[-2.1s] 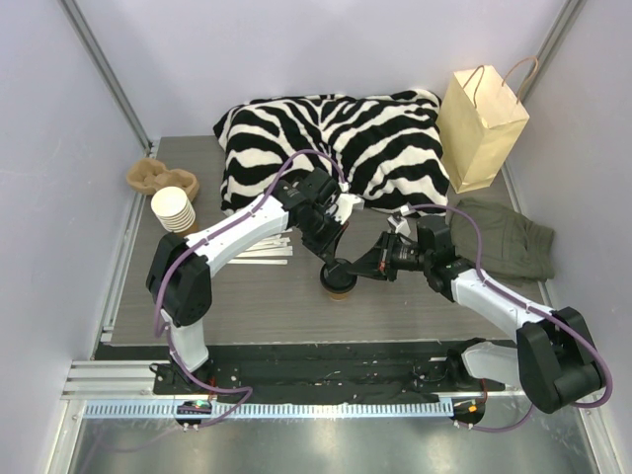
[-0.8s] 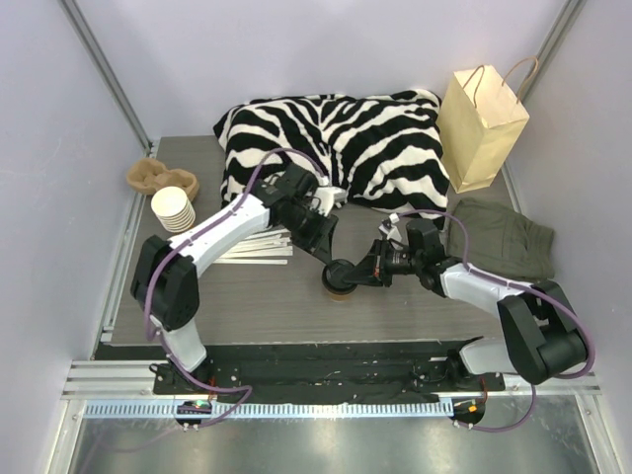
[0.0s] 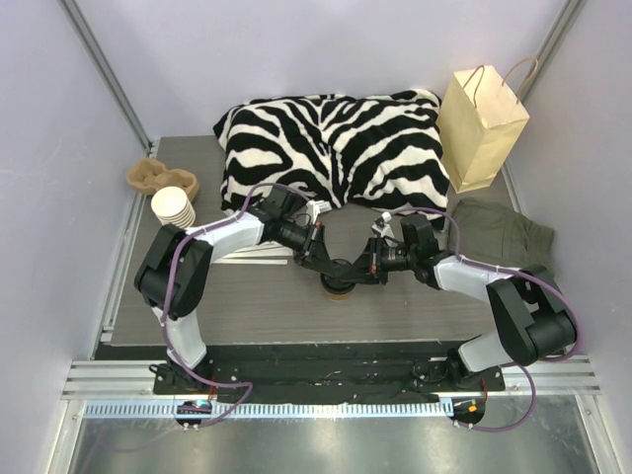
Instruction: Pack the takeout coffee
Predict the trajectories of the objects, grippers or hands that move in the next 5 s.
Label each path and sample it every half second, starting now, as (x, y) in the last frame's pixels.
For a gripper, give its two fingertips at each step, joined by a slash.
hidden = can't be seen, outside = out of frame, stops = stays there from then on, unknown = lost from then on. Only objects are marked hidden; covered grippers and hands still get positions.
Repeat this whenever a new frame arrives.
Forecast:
robot's left gripper: (334, 274)/(334, 274) (335, 260)/(335, 260) (330, 272)/(331, 272) (328, 260)/(328, 259) (319, 259)/(320, 259) (329, 279)/(331, 281) (336, 267)/(337, 270) (336, 279)/(336, 281) (345, 270)/(346, 272) (342, 282)/(343, 283) (329, 257)/(332, 260)
robot's right gripper: (343, 279)/(343, 279) (342, 278)/(342, 279) (341, 277)/(341, 278) (339, 276)/(339, 276) (337, 266)/(337, 266) (338, 272)/(338, 272) (340, 272)/(340, 272) (340, 272)/(340, 273) (340, 272)/(340, 272) (340, 272)/(340, 272) (337, 256)/(338, 257)

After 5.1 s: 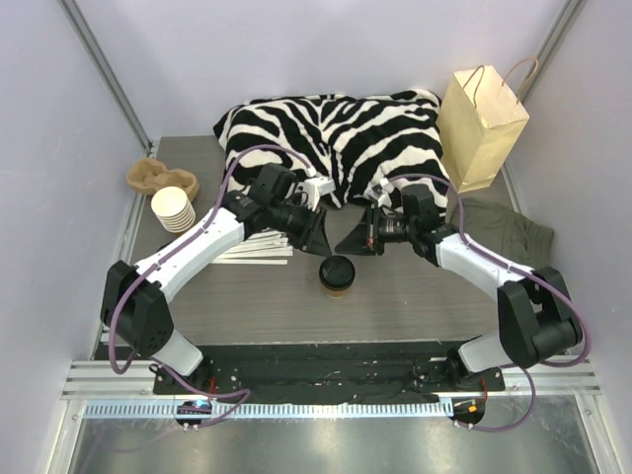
robot's left gripper: (329, 253)/(332, 255) (339, 271)/(339, 271) stops
robot's right gripper: (337, 249)/(337, 250) (353, 256)/(353, 256) (347, 260)/(348, 260) (347, 266)/(348, 266) (341, 255)/(342, 255) (342, 265)/(343, 264) (339, 255)/(340, 254) (340, 262)/(340, 261) (343, 263)/(343, 263) (344, 283)/(345, 282) (344, 279)/(345, 279)

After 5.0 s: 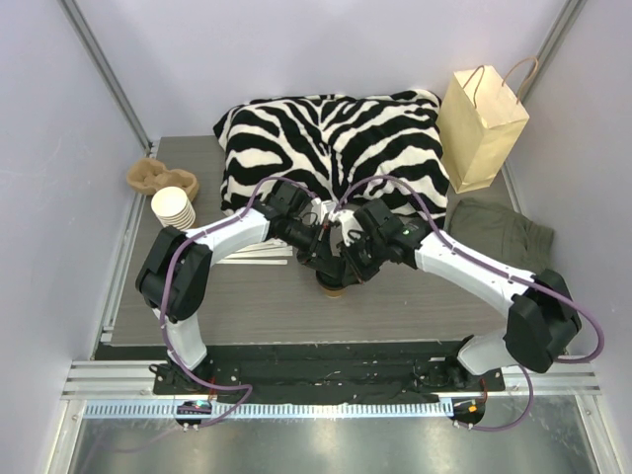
robot's left gripper: (337, 275)/(337, 275) (337, 275)/(337, 275) (337, 275)/(337, 275) (337, 275)/(337, 275) (337, 275)/(337, 274) (328, 246)/(333, 246) (306, 250)/(306, 250) (313, 256)/(313, 256) (319, 262)/(319, 262) (304, 252)/(318, 256) (263, 228)/(280, 227)
robot's right gripper: (345, 283)/(346, 282) (344, 274)/(344, 274) (351, 285)/(351, 285) (341, 265)/(342, 264) (345, 276)/(346, 276) (339, 262)/(342, 260) (334, 275)/(336, 273) (332, 272)/(333, 272) (332, 271)/(333, 271) (330, 270)/(334, 269) (327, 269)/(349, 254)

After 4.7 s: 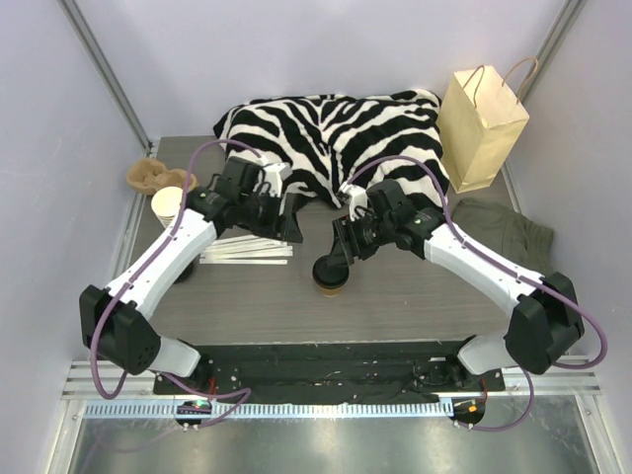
brown coffee cup with black lid: (331, 276) (330, 276) (330, 274) (329, 254) (325, 237) (320, 229) stops
robot's left gripper: (284, 235)/(302, 238) (255, 238)/(272, 235) (261, 244)/(277, 240) (249, 233)/(265, 227) (220, 207)/(240, 204) (179, 167)/(204, 167) (175, 160)/(189, 162) (185, 175)/(195, 178) (190, 181)/(198, 183) (192, 184)/(197, 185) (197, 184)/(198, 184)
robot's right gripper: (328, 263)/(342, 256) (327, 282)/(350, 264) (329, 290)/(355, 273) (327, 275)/(354, 262) (314, 250)/(341, 240) (309, 248)/(336, 237) (317, 244)/(343, 230) (317, 250)/(342, 237) stops

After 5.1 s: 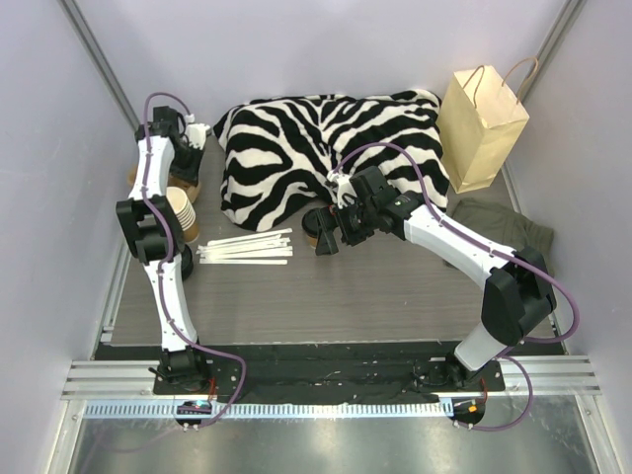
brown pulp cup carrier: (165, 183) (180, 182) (182, 181) (178, 173) (172, 166) (168, 165) (161, 158) (171, 164) (176, 171) (172, 179) (173, 177)
brown pulp cup carrier stack: (165, 185) (180, 184) (182, 184) (182, 184) (182, 184) (182, 184) (182, 184) (182, 184) (175, 183) (168, 181) (168, 181)
robot's left gripper: (198, 184)/(198, 184) (205, 174)/(205, 174) (203, 167)/(203, 167) (192, 157)/(192, 157) (180, 143)/(181, 143) (168, 136)/(168, 136) (154, 121)/(154, 121) (175, 135)/(175, 136) (194, 162)/(195, 162) (198, 173)/(198, 174) (188, 154)/(188, 154)
robot's right gripper: (317, 253)/(342, 241) (317, 253)/(342, 242) (315, 245)/(339, 233) (309, 227)/(332, 212) (301, 222)/(323, 209) (295, 217)/(317, 205) (288, 208)/(310, 198) stops

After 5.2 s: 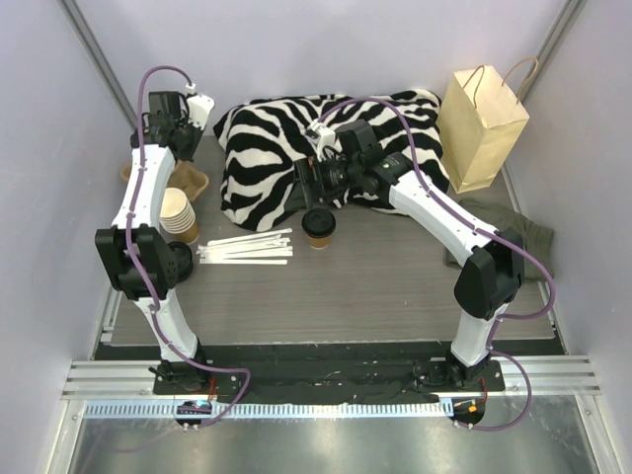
brown pulp cup carrier: (174, 176) (172, 161) (201, 144) (214, 241) (217, 249) (217, 249) (217, 249) (216, 242) (219, 210) (242, 198) (249, 200)
brown pulp cup carrier stack: (168, 181) (183, 184) (186, 188) (181, 185) (161, 179) stops
white wrapped straw: (244, 262) (244, 262) (244, 262) (247, 273) (250, 282) stops
black plastic lid: (174, 261) (174, 261) (174, 261) (164, 268) (151, 302) (149, 305) hidden hidden (149, 305) stops
robot's left gripper: (187, 151)/(187, 151) (174, 120)/(175, 120) (188, 108)/(189, 108) (209, 127)/(216, 133) (212, 237)/(233, 250) (211, 236)/(222, 261) (218, 246)/(222, 271) (217, 250)/(219, 259) (219, 209)/(222, 220) (248, 217)/(251, 230) (248, 211)/(256, 239)
robot's right gripper: (285, 208)/(307, 198) (285, 208)/(307, 198) (291, 203)/(313, 194) (315, 189)/(338, 181) (322, 205)/(345, 196) (323, 210)/(345, 201) (323, 210)/(345, 201) (323, 210)/(346, 201) (313, 201)/(331, 195) (264, 209)/(274, 209) (264, 206)/(264, 206)

